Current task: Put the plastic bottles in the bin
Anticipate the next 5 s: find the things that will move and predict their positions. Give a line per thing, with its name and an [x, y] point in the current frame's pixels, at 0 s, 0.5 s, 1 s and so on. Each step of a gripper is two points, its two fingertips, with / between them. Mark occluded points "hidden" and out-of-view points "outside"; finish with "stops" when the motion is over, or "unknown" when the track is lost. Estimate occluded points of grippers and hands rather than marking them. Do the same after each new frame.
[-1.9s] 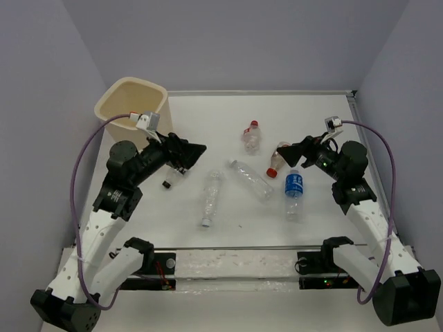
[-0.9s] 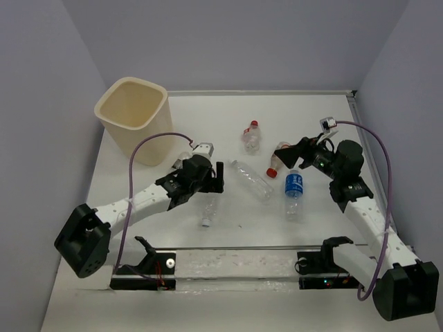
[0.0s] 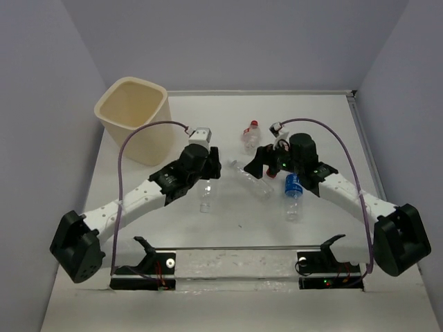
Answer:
clear bottle with white cap: [207, 185] [160, 118] [139, 100] [138, 112] [138, 116] hidden hidden hidden hidden hidden hidden
clear bottle with white cap: [252, 180] [250, 183] [249, 177] [236, 163] [192, 103] [161, 83] [156, 83] [157, 83] [153, 89] [147, 102] hidden
robot's left gripper: [205, 164]/[220, 165] [144, 88]/[161, 82] [109, 70]/[125, 60] [100, 72]/[124, 57] [115, 127]/[139, 118] [156, 177]/[175, 169] [168, 187]/[183, 178] [165, 184]/[180, 173] [163, 181]/[178, 171] [161, 179]/[176, 168] [171, 172]/[190, 165]
robot's right gripper: [244, 167]/[259, 160] [230, 176]/[246, 166] [232, 179]/[244, 171] [219, 159]/[232, 152] [174, 94]/[187, 87] [142, 69]/[154, 64] [151, 63]/[162, 63] [152, 67]/[163, 68] [144, 77]/[158, 76] [131, 99]/[151, 89] [156, 96]/[165, 87]

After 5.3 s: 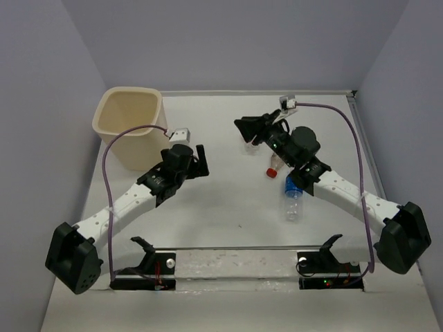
small bottle with black cap: hidden hidden [182, 171] [193, 159] [181, 116] [136, 88] [125, 109] hidden hidden hidden hidden
cola bottle with red label: [252, 137] [252, 137] [252, 137] [252, 137] [252, 137] [252, 136] [246, 128] [207, 114] [149, 109] [116, 111] [133, 121]
robot's left gripper: [183, 165]/[205, 164] [177, 166]/[199, 168] [173, 161]/[194, 163] [185, 161]/[200, 161] [187, 90]/[203, 88] [112, 71]/[128, 61] [104, 99]/[119, 87] [112, 92]/[134, 79] [107, 127]/[131, 118] [101, 122]/[129, 118] [129, 117]/[154, 115]
robot's right gripper: [233, 121]/[240, 118] [247, 143]/[260, 140] [244, 149]/[257, 145] [250, 140]/[268, 139] [247, 127]/[266, 127] [248, 139]/[265, 139] [249, 140]/[262, 141] [204, 125]/[216, 120] [135, 102]/[147, 93] [114, 120]/[131, 104] [158, 113]/[171, 104]

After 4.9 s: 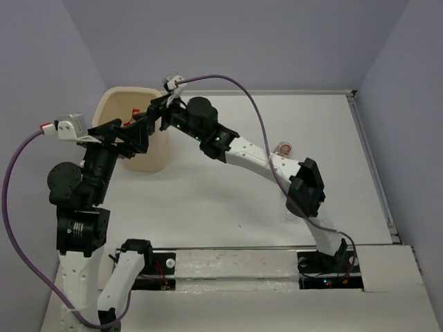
small bottle with wide red cap: [278, 159] [278, 159] [278, 159] [276, 159] [250, 144] [174, 94] [131, 97] [147, 120] [149, 123] stops
bottle with blue label: [293, 194] [293, 194] [293, 194] [291, 193] [285, 190] [276, 182] [233, 164] [176, 110] [137, 85] [134, 107] [135, 115]
robot's left gripper: [122, 117]/[148, 115] [209, 133]/[231, 136] [263, 138]/[284, 144] [273, 150]/[289, 156] [257, 138]/[272, 141] [143, 71]/[164, 66] [106, 91]/[129, 78] [97, 89]/[122, 77] [117, 105]/[142, 106] [118, 106]/[143, 105] [124, 109]/[149, 111]
robot's right gripper: [136, 113]/[153, 100] [267, 138]/[283, 139] [290, 173]/[310, 180] [286, 180]/[304, 188] [285, 180]/[295, 184] [271, 176]/[281, 179] [236, 160]/[246, 158] [172, 103]/[181, 99] [134, 79]/[144, 73] [123, 103]/[142, 91] [195, 117]/[198, 114]

